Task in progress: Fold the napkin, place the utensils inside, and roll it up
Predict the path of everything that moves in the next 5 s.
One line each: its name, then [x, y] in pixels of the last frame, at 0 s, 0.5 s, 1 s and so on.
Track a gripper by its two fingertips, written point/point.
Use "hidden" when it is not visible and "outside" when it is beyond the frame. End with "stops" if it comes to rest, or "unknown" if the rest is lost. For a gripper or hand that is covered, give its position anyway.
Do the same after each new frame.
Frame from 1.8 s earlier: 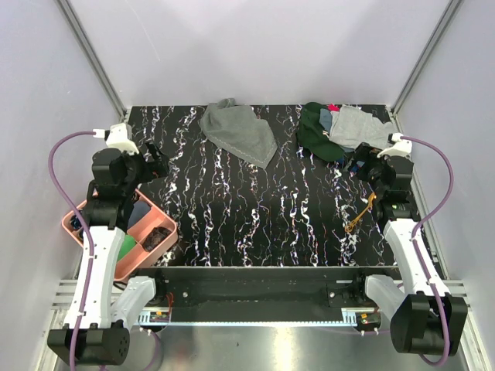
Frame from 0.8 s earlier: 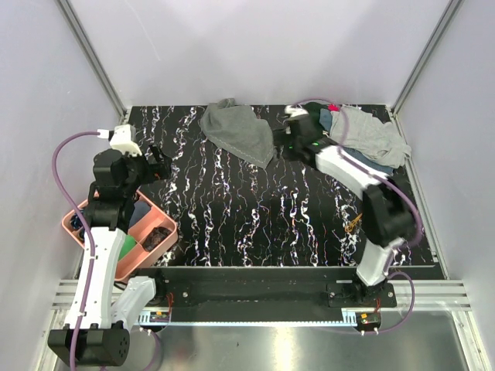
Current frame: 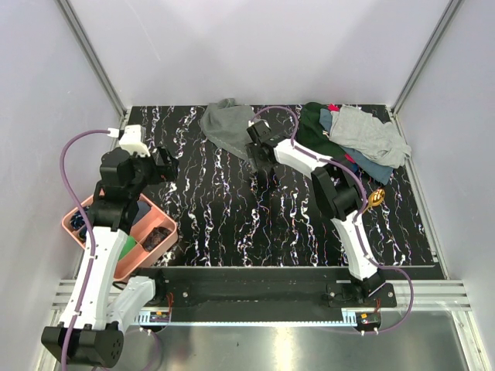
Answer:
gray cloth napkin: [239, 131] [249, 145] [259, 158] [268, 171] [271, 172] [272, 173] [272, 173] [271, 173] [265, 175] [252, 166] [239, 160]
robot's left gripper: [150, 162]/[177, 160] [150, 162]/[178, 161] [150, 164]/[177, 162] [185, 173]/[207, 167] [216, 149]/[233, 146] [221, 151]/[235, 149] [222, 148]/[232, 146] [228, 146]/[228, 146] [220, 155]/[220, 155] [189, 137]/[189, 137] [146, 113]/[146, 113]
robot's right gripper: [257, 169]/[272, 165] [259, 166]/[266, 164] [271, 172]/[271, 172] [310, 214]/[310, 214] [314, 213]/[314, 213] [311, 214]/[311, 214] [310, 214]/[310, 214] [309, 214]/[309, 214] [308, 211]/[308, 211] [307, 170]/[307, 170] [325, 118]/[325, 118]

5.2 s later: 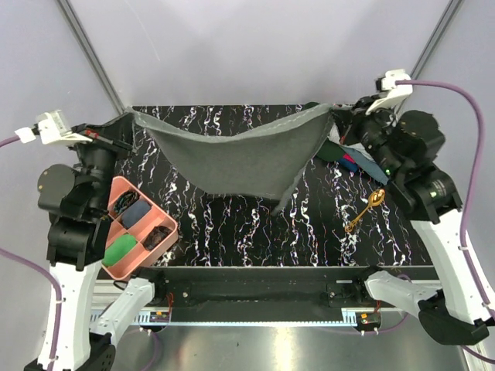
gray cloth napkin: [236, 158] [238, 164] [228, 122] [225, 120] [238, 148] [245, 173] stops
robot's left gripper: [132, 111]/[132, 111] [148, 96]/[148, 96] [140, 68]/[140, 68] [97, 79]/[97, 79] [138, 74]/[138, 74] [157, 125]/[173, 115] [142, 100]/[165, 87] [144, 152]/[169, 144] [147, 154]/[172, 147] stops
robot's right gripper: [333, 108]/[333, 108] [303, 88]/[303, 88] [302, 72]/[302, 72] [342, 66]/[342, 66] [310, 60]/[310, 60] [264, 110]/[283, 101] [283, 126]/[305, 124] [324, 178]/[337, 182] [330, 193]/[341, 197] stops

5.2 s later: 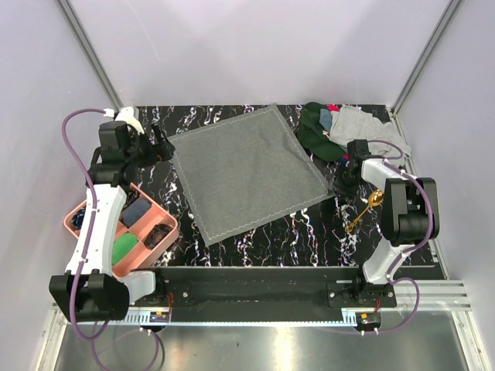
gray cloth napkin: [245, 175] [245, 175] [245, 174] [243, 173] [236, 170] [230, 167] [224, 165] stops
robot's left gripper: [148, 154]/[173, 147] [148, 154]/[173, 147] [148, 154]/[173, 147] [148, 154]/[173, 147] [150, 154]/[174, 147] [152, 155]/[176, 148] [153, 153]/[177, 146] [183, 141]/[199, 135] [189, 146]/[199, 142] stops
robot's right gripper: [329, 194]/[339, 198] [330, 193]/[336, 196] [332, 194]/[332, 194] [327, 175]/[327, 175] [268, 154]/[268, 154] [212, 136]/[212, 136] [197, 130]/[208, 133] [253, 102]/[266, 105] [284, 133]/[300, 132] [286, 146]/[302, 147] [286, 148]/[302, 149]

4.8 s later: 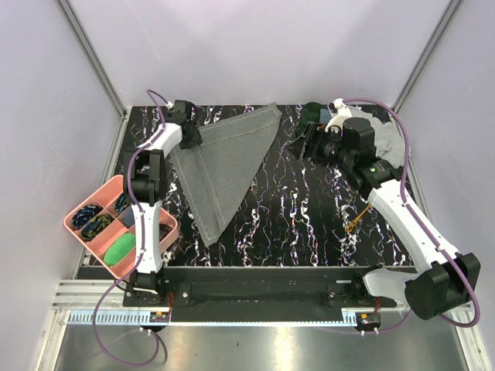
gray cloth napkin: [221, 164] [221, 164] [221, 163] [219, 162] [216, 161] [214, 159] stops
robot's left gripper: [190, 146]/[198, 144] [193, 145]/[195, 145] [194, 144]/[194, 144] [181, 133]/[181, 133] [174, 133]/[174, 133] [169, 133]/[169, 133] [165, 131]/[165, 131] [163, 131]/[163, 131] stops
robot's right gripper: [286, 147]/[302, 148] [286, 151]/[302, 152] [286, 152]/[302, 154] [286, 153]/[302, 155] [286, 154]/[302, 156] [286, 154]/[302, 156] [286, 155]/[302, 157] [286, 156]/[302, 158] [287, 158]/[302, 160] stops

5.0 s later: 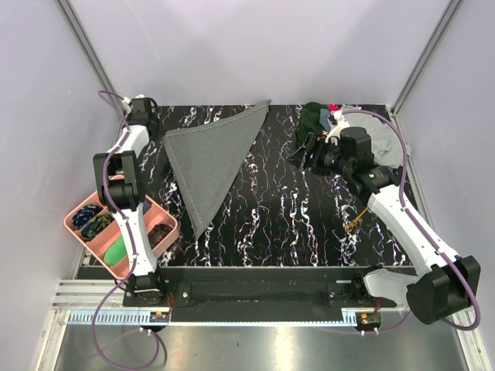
gold spoon: [367, 209] [367, 209] [367, 209] [367, 209] [367, 209] [367, 209] [365, 208] [362, 208] [306, 198] [246, 172] [223, 159]
robot's left gripper: [161, 134]/[161, 134] [161, 134]/[161, 134] [162, 131]/[162, 131] [154, 136]/[169, 127] [151, 104]/[172, 96] [158, 151]/[181, 146] [162, 153]/[185, 148] stops
robot's right gripper: [288, 160]/[303, 163] [288, 161]/[304, 164] [288, 161]/[304, 164] [291, 162]/[308, 165] [349, 170]/[365, 180] [357, 199]/[368, 207] [363, 209]/[369, 213] [362, 208]/[362, 208] [305, 195]/[305, 195] [242, 170]/[242, 170] [223, 160]/[223, 160]

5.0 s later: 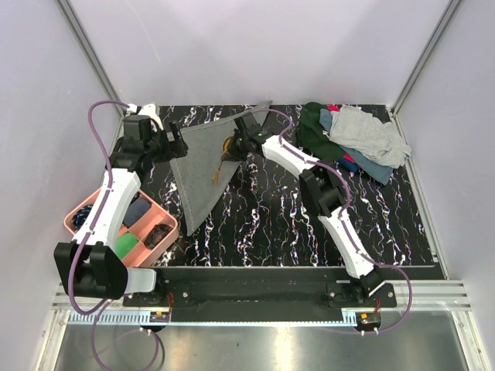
gray cloth napkin: [209, 157] [209, 157] [209, 157] [209, 157] [209, 157] [209, 157] [209, 157] [209, 157] [211, 160] [219, 171] [226, 181]
gold spoon: [223, 158] [225, 161] [224, 159] [224, 157] [224, 157] [224, 157] [224, 157] [224, 157] [227, 161] [234, 172] [242, 184]
robot's right gripper: [223, 159]/[223, 159] [227, 160]/[227, 160] [227, 159]/[227, 159] [217, 149]/[227, 155] [246, 139]/[251, 143] [247, 146]/[253, 151] [246, 149]/[249, 153] [246, 150]/[247, 151] [246, 152]/[246, 152] [259, 168]/[259, 168] [270, 187]/[270, 187]

